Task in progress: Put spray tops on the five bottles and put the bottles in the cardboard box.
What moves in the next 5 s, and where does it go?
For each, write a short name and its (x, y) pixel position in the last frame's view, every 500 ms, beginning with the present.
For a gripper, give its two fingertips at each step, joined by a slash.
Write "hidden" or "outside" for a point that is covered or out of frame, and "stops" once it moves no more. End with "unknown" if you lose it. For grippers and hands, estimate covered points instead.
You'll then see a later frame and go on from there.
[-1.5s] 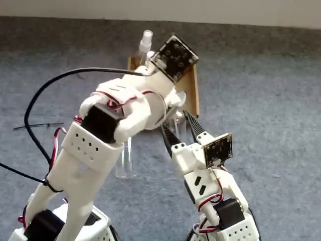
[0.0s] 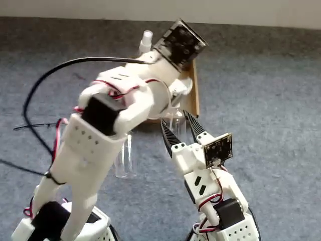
clear bottle with white spray top: (175, 123) (174, 122) (173, 122) (173, 122) (173, 123) (176, 113) (186, 86) (181, 48) (179, 57) (177, 55) (176, 57)
left gripper: (169, 90)/(180, 94) (167, 90)/(175, 93) (164, 89)/(171, 92) (165, 90)/(171, 93) (168, 92)/(174, 95) (154, 85)/(160, 88) (114, 102)/(120, 103) (84, 115)/(90, 115) (85, 114)/(91, 114) (86, 116)/(92, 116) (87, 116)/(93, 115)
right gripper: (161, 119)/(184, 110) (161, 119)/(184, 111) (161, 120)/(183, 111) (161, 120)/(183, 112) (161, 121)/(183, 112) (162, 113)/(185, 101) (173, 83)/(197, 75) (170, 44)/(193, 39) (170, 54)/(190, 51) (169, 52)/(188, 49) (167, 55)/(186, 50)

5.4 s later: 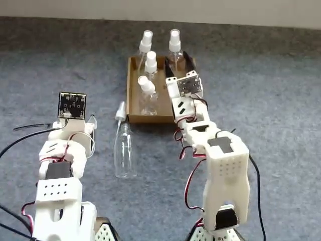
clear bottle with white spray top: (176, 58) (183, 54) (161, 70) (130, 91) (110, 97) (114, 99) (178, 48) (187, 43) (182, 53) (179, 54) (179, 53)
left gripper: (87, 115)/(93, 115) (87, 116)/(93, 115) (84, 113)/(101, 115) (79, 108)/(115, 114) (82, 109)/(121, 122) (86, 112)/(125, 126) (86, 115)/(126, 125) stops
right gripper: (166, 57)/(184, 51) (171, 50)/(194, 42) (148, 65)/(173, 55) (116, 87)/(141, 76) (95, 94)/(120, 79) (105, 102)/(128, 86) (168, 46)/(192, 38) (178, 40)/(199, 37) (174, 52)/(194, 48) (171, 52)/(191, 49) (170, 52)/(190, 49)

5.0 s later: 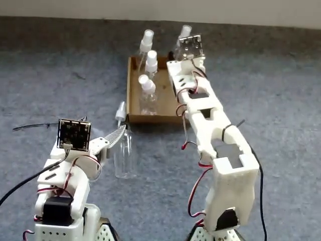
clear plastic bottle: (125, 152) (125, 152) (125, 152) (125, 152) (125, 152) (125, 152) (125, 152) (125, 152) (124, 151) (156, 143) (195, 132)
left gripper: (87, 116)/(126, 125) (87, 116)/(126, 125) (87, 116)/(126, 125) (87, 116)/(126, 125) (87, 116)/(126, 125) (87, 116)/(126, 125) (66, 117)/(109, 116) (52, 113)/(92, 110) stops
right gripper: (170, 52)/(190, 49) (171, 53)/(190, 50) (172, 55)/(193, 50) (171, 54)/(202, 49) (171, 42)/(213, 38) (172, 18)/(219, 14) (144, 56)/(186, 46) (103, 126)/(136, 110) (112, 153)/(141, 141) (145, 151)/(170, 137) (184, 142)/(205, 126)

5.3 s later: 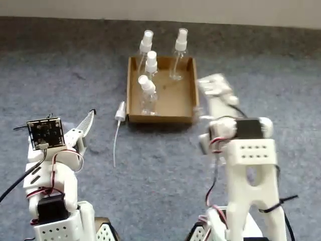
clear plastic bottle: (222, 126) (255, 147) (273, 158) hidden hidden hidden hidden hidden hidden hidden hidden
left gripper: (52, 113)/(94, 109) (56, 114)/(99, 111) (59, 114)/(101, 112) (59, 114)/(101, 112) (59, 114)/(101, 112) (59, 114)/(101, 112) (59, 114)/(101, 112) (59, 114)/(101, 112) (59, 114)/(101, 112) (59, 114)/(100, 112) (68, 112)/(106, 114)
right gripper: (211, 137)/(228, 118) (243, 156)/(259, 139) (262, 161)/(277, 145) (265, 151)/(279, 136) (257, 154)/(271, 140) (257, 155)/(271, 141) (257, 156)/(271, 142) (256, 157)/(270, 143) (256, 158)/(270, 143) (254, 159)/(269, 144) (241, 159)/(255, 142)

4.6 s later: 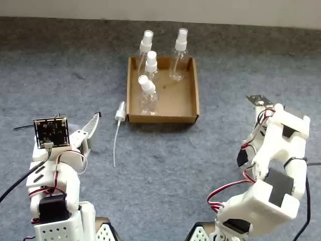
clear plastic bottle: hidden hidden (242, 155) (241, 165) (241, 165) (241, 165) (240, 165) (240, 165) (240, 165) (240, 165) (204, 148)
white spray top with tube: (119, 126) (119, 126) (119, 126) (119, 126) (120, 126) (109, 126) (105, 127) (102, 131) (102, 131) (97, 126) (70, 93)
left gripper: (59, 114)/(99, 112) (69, 111)/(107, 114) (80, 109)/(115, 116) (95, 104)/(123, 110) (99, 104)/(125, 110) (97, 110)/(118, 114) (90, 110)/(112, 114) (88, 112)/(112, 115) (91, 124)/(116, 126) (95, 117)/(103, 119) (67, 74)/(78, 74)
right gripper: (253, 160)/(269, 144) (239, 159)/(253, 142) (224, 158)/(238, 140) (217, 166)/(232, 148) (217, 166)/(232, 148) (217, 166)/(232, 148) (217, 166)/(231, 148) (217, 166)/(231, 148) (217, 166)/(231, 148) (217, 166)/(231, 148) (183, 140)/(205, 128)

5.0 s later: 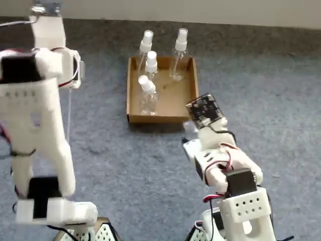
clear plastic bottle: (204, 148) (166, 141) (165, 142) (170, 140) (170, 140) (172, 140) (175, 141) stops
white spray top with tube: (70, 93) (85, 88) (165, 71) (170, 85) (170, 80) (170, 95) (167, 115) (170, 125) (170, 125) (172, 124) (174, 124)
left gripper: (67, 74)/(78, 74) (77, 77)/(105, 81) (157, 57)/(184, 66) (166, 71)/(188, 79) (166, 63)/(189, 72) (165, 83)/(185, 92) (159, 106)/(180, 113) (157, 113)/(180, 121) (141, 94)/(166, 104) (155, 101)/(167, 106) (173, 110)/(182, 113)
right gripper: (183, 140)/(205, 128) (146, 137)/(167, 123) (146, 140)/(167, 126) (152, 139)/(173, 124) (152, 138)/(173, 123) (153, 139)/(175, 124) (160, 135)/(180, 121) (159, 134)/(180, 122) (158, 131)/(180, 122) (160, 131)/(180, 122) (160, 135)/(182, 123)

